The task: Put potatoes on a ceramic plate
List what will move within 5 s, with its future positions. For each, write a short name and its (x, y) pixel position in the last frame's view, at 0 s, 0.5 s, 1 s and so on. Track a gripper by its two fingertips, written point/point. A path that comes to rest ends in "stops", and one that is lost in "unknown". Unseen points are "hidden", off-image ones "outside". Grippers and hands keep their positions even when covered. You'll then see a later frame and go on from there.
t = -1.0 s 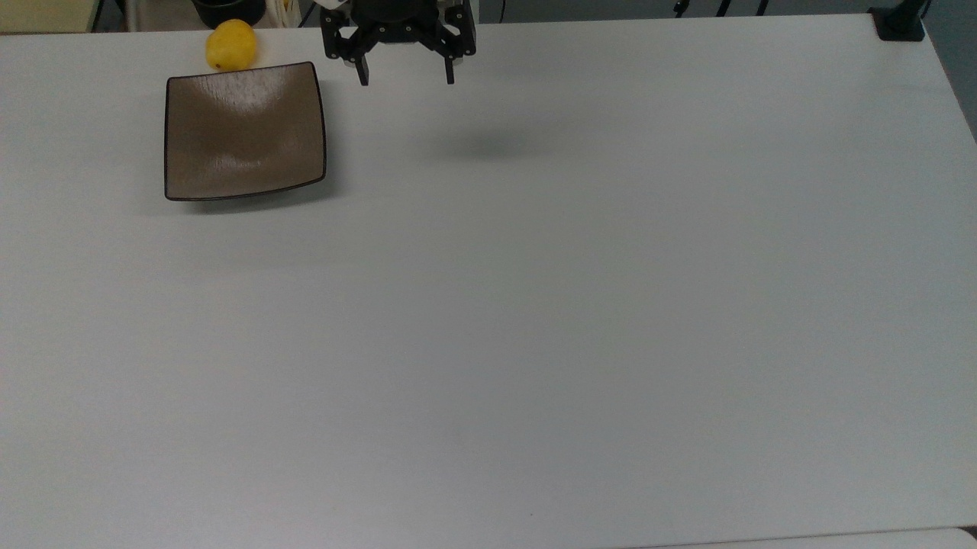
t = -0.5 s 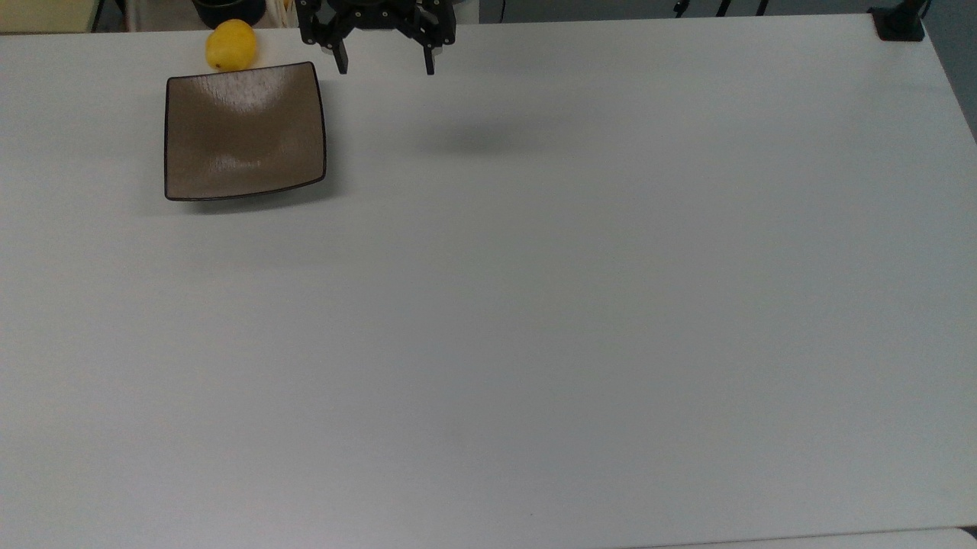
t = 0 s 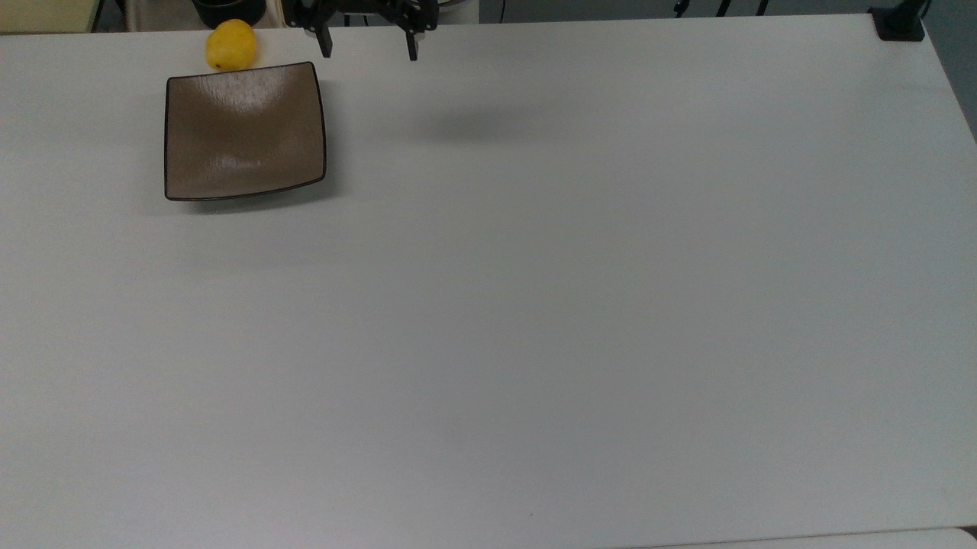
yellow potato: (232, 47) (232, 47) (232, 47) (232, 47) (232, 47) (232, 47) (228, 46) (218, 43) (214, 40) (204, 31) (198, 28)
gripper: (330, 50)/(408, 54) outside outside/(274, 6) outside/(244, 6) (183, 7)/(239, 19) (185, 22)/(239, 33) (187, 30)/(241, 39) (196, 35)/(232, 40) (196, 35)/(231, 41) (181, 24)/(217, 30) (178, 17)/(215, 21)

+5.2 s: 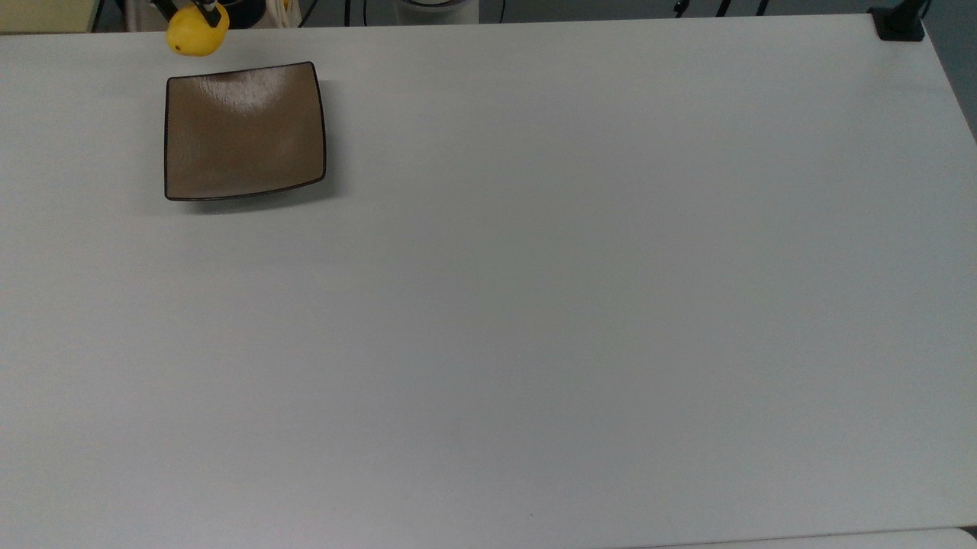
yellow potato: (198, 29) (212, 56) (230, 107) (240, 127) (235, 109) (241, 145) (252, 127) stops
gripper: (177, 21)/(214, 25) (192, 48)/(230, 52) (190, 55)/(234, 61) (172, 48)/(232, 57) (155, 23)/(220, 32) (186, 34)/(259, 47) (270, 48)/(347, 58) (352, 57)/(430, 63) (371, 68)/(446, 79) (363, 72)/(438, 84) (348, 73)/(423, 82)

